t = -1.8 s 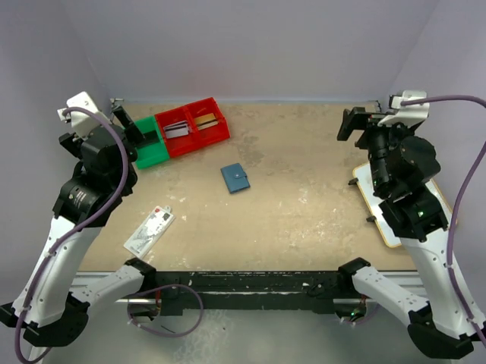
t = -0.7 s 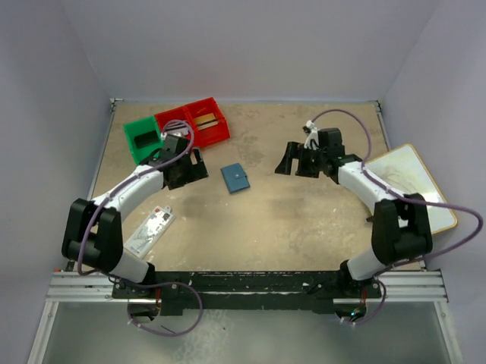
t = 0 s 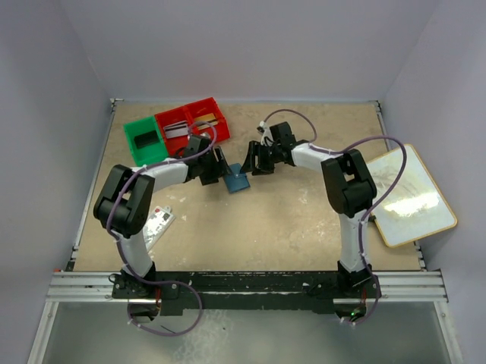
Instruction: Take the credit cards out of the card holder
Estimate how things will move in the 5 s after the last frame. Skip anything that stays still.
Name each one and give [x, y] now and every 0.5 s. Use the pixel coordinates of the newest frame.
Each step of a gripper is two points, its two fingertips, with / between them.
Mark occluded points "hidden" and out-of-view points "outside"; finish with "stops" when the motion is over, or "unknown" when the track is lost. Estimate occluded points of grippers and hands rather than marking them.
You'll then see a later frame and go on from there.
blue card holder: [235, 178] [238, 185] [249, 213] [256, 231] stops
red double bin with cards: [192, 127] [192, 127] [192, 127] [192, 127] [192, 127] [192, 127] [194, 130] [198, 136] [215, 146] [240, 156] [251, 161]
green bin: [146, 142] [146, 142] [146, 142] [146, 142] [146, 142] [146, 142] [146, 142] [149, 144] [164, 153] [189, 162] [199, 164]
robot's left gripper: [220, 181]/[233, 174] [231, 189]/[236, 188] [242, 225]/[248, 224] [224, 187]/[248, 185] [187, 150]/[209, 144] [185, 138]/[203, 132] [189, 142]/[202, 139] [196, 151]/[204, 148] [215, 161]/[223, 159] [241, 171]/[248, 170] [250, 177]/[259, 176]
robot's right gripper: [241, 172]/[251, 174] [246, 187]/[249, 188] [267, 226]/[272, 227] [273, 203]/[283, 206] [276, 205]/[287, 208] [277, 206]/[288, 209] [277, 209]/[288, 211] [277, 209]/[288, 211] [275, 208]/[286, 210] [277, 210]/[288, 213] [280, 218]/[291, 221]

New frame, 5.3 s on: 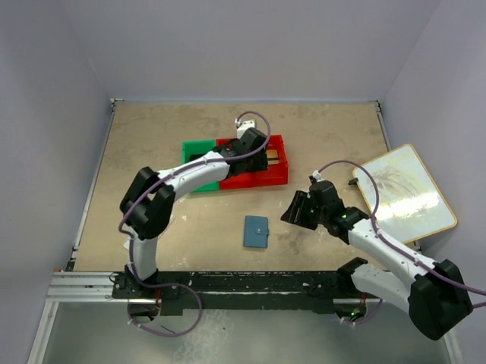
robot's left gripper: [249, 167]/[264, 165] [200, 186]/[224, 179] [194, 210]/[214, 201] [202, 210]/[220, 202] [224, 221]/[239, 218] [236, 227]/[252, 226] stops
robot's right gripper: [282, 218]/[292, 221] [255, 227]/[265, 227] [252, 229]/[262, 229] [256, 231]/[261, 230] [259, 230]/[260, 230] [263, 227]/[264, 228] [270, 229]/[274, 230] [270, 222]/[274, 223] [267, 226]/[275, 227] [258, 226]/[272, 227] [267, 231]/[275, 232]

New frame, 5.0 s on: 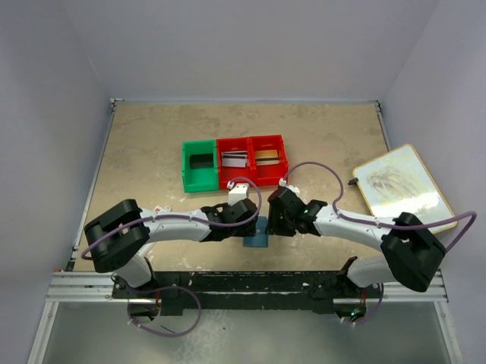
blue card holder: [256, 231] [256, 231] [252, 225] [238, 222] [235, 222] [241, 223] stops
robot's left gripper: [239, 227]/[253, 228] [239, 227]/[253, 228] [232, 218]/[250, 218] [211, 212]/[232, 206] [204, 212]/[224, 205] [214, 211]/[232, 206] [227, 214]/[244, 212] [225, 220]/[243, 218] [237, 221]/[254, 220] [249, 225]/[265, 225] [249, 228]/[265, 227]
robot's right gripper: [267, 231]/[275, 232] [272, 232]/[272, 232] [264, 220]/[264, 220] [247, 212]/[247, 212] [240, 213]/[240, 213] [265, 225]/[265, 225] [265, 227]/[265, 227] [267, 230]/[267, 230] [267, 230]/[267, 230] [264, 223]/[267, 224] [257, 208]/[260, 209]

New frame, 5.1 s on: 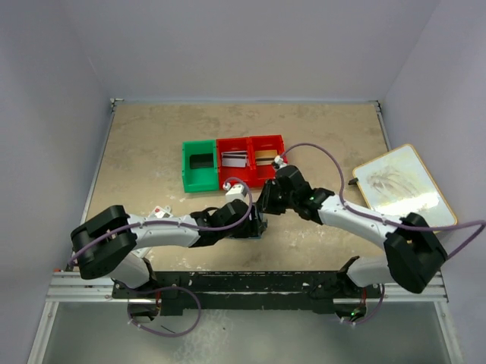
robot's left gripper: [250, 229]/[265, 229] [250, 231]/[264, 231] [227, 219]/[245, 218] [224, 226]/[241, 225] [225, 227]/[242, 226] [225, 223]/[242, 223] [224, 224]/[241, 224] [233, 225]/[247, 225] [242, 226]/[256, 226] [243, 226]/[257, 226] [247, 225]/[261, 225]
robot's right gripper: [253, 209]/[255, 209] [249, 218]/[252, 219] [251, 221]/[254, 222] [252, 222]/[254, 222] [252, 222]/[254, 222] [252, 221]/[254, 221] [252, 221]/[255, 222] [251, 221]/[254, 221] [251, 221]/[253, 221] [251, 221]/[253, 221] [257, 216]/[261, 217]

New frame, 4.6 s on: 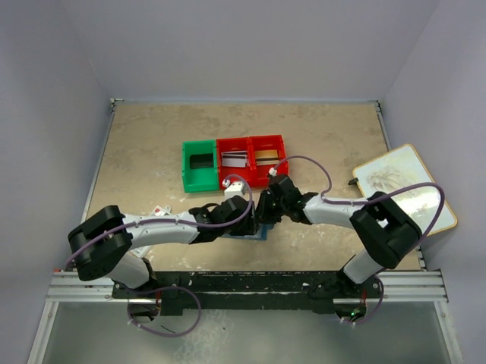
robot's left gripper: [244, 226]/[258, 226] [248, 226]/[262, 226] [254, 229]/[268, 229] [242, 221]/[257, 222] [227, 223]/[243, 222] [231, 225]/[246, 224] [242, 226]/[256, 226] [250, 224]/[262, 223] [252, 228]/[263, 228] [248, 228]/[259, 228] [229, 219]/[243, 219]
robot's right gripper: [251, 220]/[254, 221] [259, 213]/[264, 214] [254, 203]/[258, 204] [255, 223]/[258, 223] [256, 222]/[259, 223] [256, 222]/[259, 223] [256, 222]/[259, 223] [259, 218]/[262, 218] [261, 204]/[264, 205] [257, 225]/[259, 226] [258, 224]/[260, 225]

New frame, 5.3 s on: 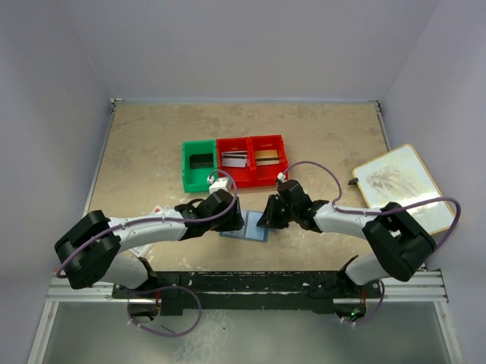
robot's left gripper: [229, 224]/[243, 223] [229, 224]/[243, 224] [226, 224]/[241, 224] [228, 225]/[242, 225] [231, 224]/[244, 224] [234, 223]/[248, 224] [238, 223]/[253, 224] [238, 224]/[253, 225] [239, 224]/[254, 226] [237, 223]/[252, 225] [227, 216]/[243, 216]
robot's right gripper: [258, 224]/[260, 224] [259, 224]/[261, 224] [258, 223]/[260, 223] [258, 222]/[260, 223] [258, 222]/[260, 223] [258, 222]/[260, 223] [256, 221]/[262, 222] [253, 214]/[262, 217] [250, 210]/[262, 214] [257, 217]/[264, 219] [261, 216]/[269, 218]

